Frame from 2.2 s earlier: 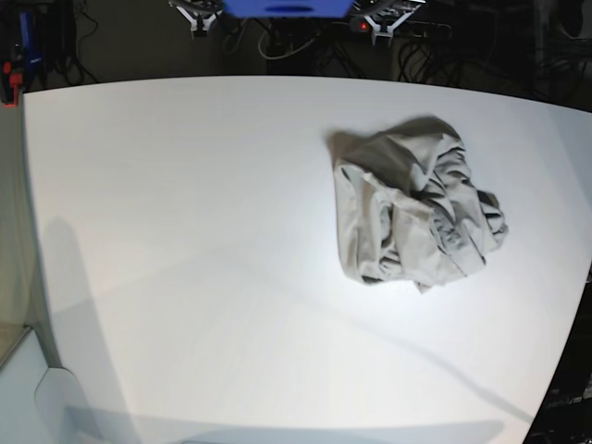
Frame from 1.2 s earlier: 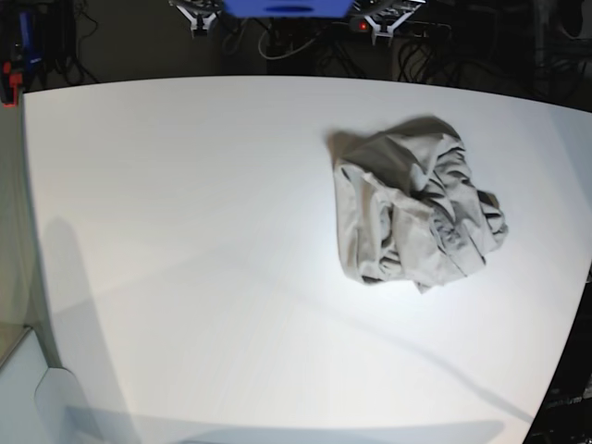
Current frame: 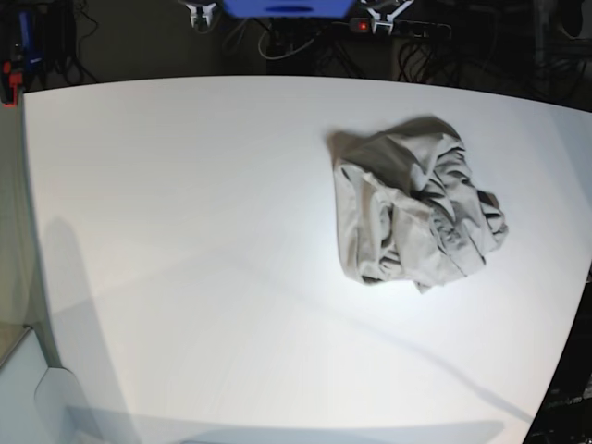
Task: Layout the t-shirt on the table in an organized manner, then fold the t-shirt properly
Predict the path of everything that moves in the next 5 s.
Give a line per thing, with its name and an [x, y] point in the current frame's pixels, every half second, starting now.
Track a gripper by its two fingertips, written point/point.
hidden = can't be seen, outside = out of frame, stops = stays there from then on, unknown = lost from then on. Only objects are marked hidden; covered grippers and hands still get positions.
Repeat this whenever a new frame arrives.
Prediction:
grey t-shirt: [416, 208] [416, 208] [416, 208] [416, 208] [416, 208] [416, 208] [416, 208] [416, 208] [416, 208] [406, 235] [359, 272]
robot's left gripper: outside outside [414, 14]/[414, 14] [408, 40]/[408, 40] [449, 64]/[449, 64] [466, 88]/[466, 88] [496, 104]/[495, 104] [495, 109]/[495, 109] stops
robot's right gripper: outside outside [172, 18]/[171, 18] [168, 69]/[166, 69] [231, 118]/[230, 118] [356, 128]/[355, 129] [412, 166]/[394, 182] [430, 198]/[413, 213] [427, 194]/[411, 208] [403, 223]/[400, 225] [223, 402]/[222, 402]

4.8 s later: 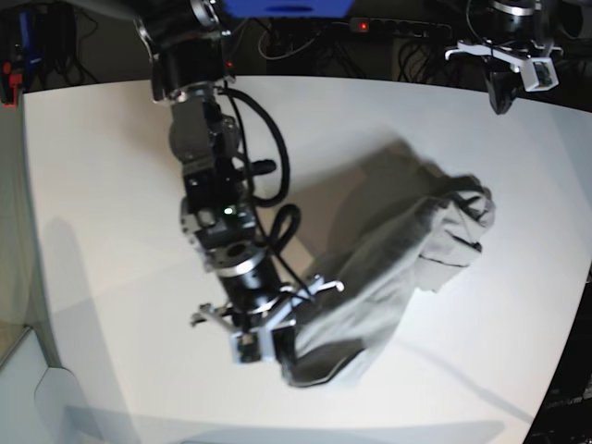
grey t-shirt: [390, 276] [311, 266] [311, 259] [310, 259] [309, 259] [319, 262] [329, 266] [338, 273] [344, 292] [341, 279] [340, 277]
robot's left gripper: [495, 111]/[495, 111] [495, 113]/[495, 113] [497, 170]/[467, 173] [449, 216]/[416, 223] [419, 212]/[389, 217] [432, 235]/[430, 235] [511, 297]/[509, 298] [522, 322]/[521, 323] [517, 362]/[513, 365] [506, 303]/[460, 324] [483, 226]/[437, 243]
robot's right gripper: [300, 355]/[299, 355] [169, 353]/[168, 353] [154, 301]/[153, 301] [157, 291]/[156, 290] [158, 287]/[157, 286] [144, 303]/[143, 302] [114, 374]/[113, 374] [118, 385]/[116, 385] [125, 382]/[116, 380] [141, 309]/[118, 305] [237, 222]/[214, 225]

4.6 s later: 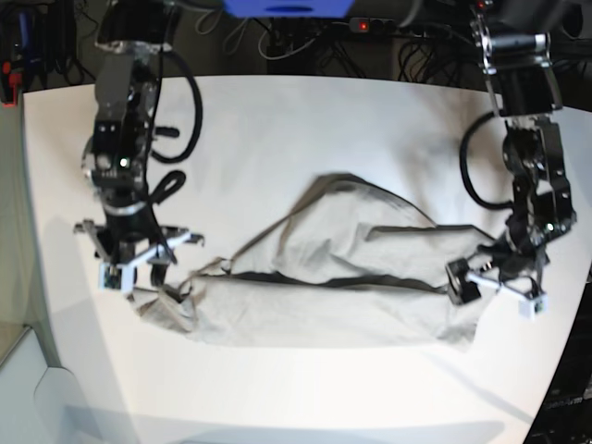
grey t-shirt: [340, 277] [340, 277] [340, 277] [340, 277] [340, 278] [340, 277] [340, 261] [340, 244] [339, 239] stops
robot's left gripper: [502, 286]/[456, 305] [492, 213]/[447, 230] [586, 186]/[547, 212] outside/[559, 194] [590, 163]/[556, 192] [579, 163]/[544, 193] [566, 172]/[529, 199] [527, 188]/[484, 210] [471, 193]/[422, 206] [450, 181]/[402, 195] [492, 183]/[447, 204]
robot's right gripper: [158, 289]/[136, 286] [266, 216]/[243, 220] [329, 196]/[306, 206] [351, 182]/[328, 196] [350, 197]/[329, 211] [340, 208]/[338, 209] [348, 205]/[346, 206] [362, 109]/[361, 110] [363, 87]/[362, 89] [363, 89]/[361, 91] [357, 99]/[356, 101]

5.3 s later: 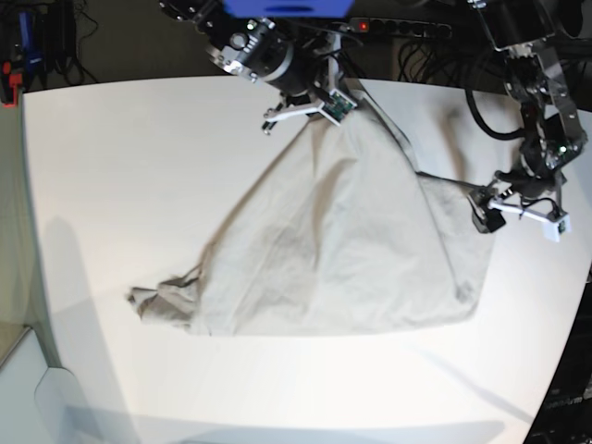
grey t-shirt: [339, 241] [339, 241] [339, 241] [334, 246] [329, 248] stops
robot's left gripper: [520, 203]/[478, 227] [509, 196]/[472, 223] [458, 218]/[455, 219] [473, 267]/[473, 268] [446, 302]/[434, 303] [464, 285]/[409, 286] [488, 304]/[436, 325] [459, 292]/[445, 301] [459, 289]/[437, 303] [447, 301]/[423, 315] [427, 300]/[426, 300]
robot's right gripper: [352, 105]/[350, 107] [352, 110]/[350, 112] [352, 111]/[350, 113] [346, 123]/[344, 125] [347, 123]/[345, 125] [348, 124]/[346, 125] [348, 123]/[346, 125] [348, 124]/[346, 126] [347, 124]/[345, 125] [345, 126]/[343, 128] [343, 126]/[341, 128]

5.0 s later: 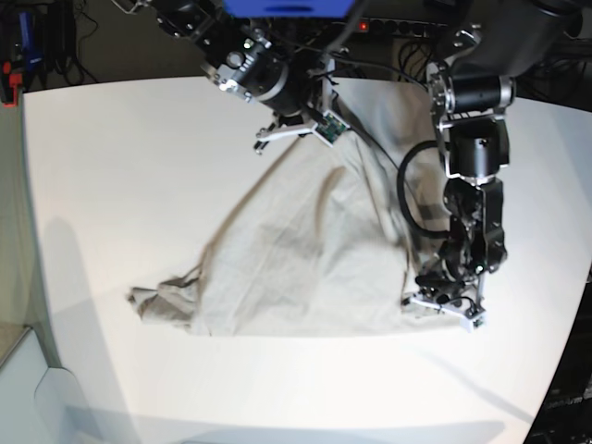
grey t-shirt: [325, 248] [343, 245] [381, 217] [379, 211] [379, 209] [380, 207] [383, 208] [394, 212] [404, 215] [413, 218] [413, 218]
robot's left gripper: [427, 300]/[426, 300] [531, 295]/[530, 296] [590, 204]/[590, 205] outside/[575, 200] [574, 195]/[552, 218] [509, 234]/[480, 250] [463, 172]/[434, 186] [464, 174]/[434, 184] [507, 204]/[475, 212] [517, 262]/[483, 267] [424, 215]/[388, 220]
robot's right gripper: [343, 126]/[341, 128] [357, 140]/[355, 142] [408, 93]/[407, 95] [390, 73]/[380, 89] [387, 91]/[374, 110] [327, 138]/[309, 152] [253, 181]/[234, 193] [231, 215]/[212, 226] [210, 239]/[192, 249] [206, 284]/[181, 296] [231, 293]/[209, 307]

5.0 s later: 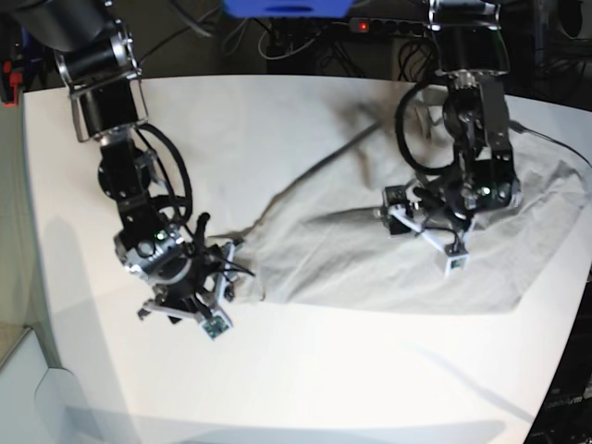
grey t-shirt: [413, 218] [413, 218] [417, 222] [442, 221] [443, 218] [441, 217] [441, 217] [441, 217] [439, 219] [443, 210] [450, 194]
robot's left gripper: [424, 215]/[388, 220] [465, 177]/[430, 180] [484, 189]/[450, 192] [508, 199]/[475, 202] [511, 218]/[478, 221] [502, 278]/[465, 283] [487, 308]/[457, 325] [462, 297]/[434, 316] [446, 294]/[445, 294] [434, 321]/[432, 322] [522, 238]/[521, 239]
robot's right gripper: [231, 293]/[209, 307] [238, 297]/[216, 311] [250, 277]/[227, 294] [284, 230]/[272, 243] [312, 161]/[307, 170] [279, 208]/[272, 217] [271, 199]/[265, 208] [268, 191]/[262, 199] [268, 186]/[262, 194] [267, 185]/[261, 194] [274, 182]/[267, 191]

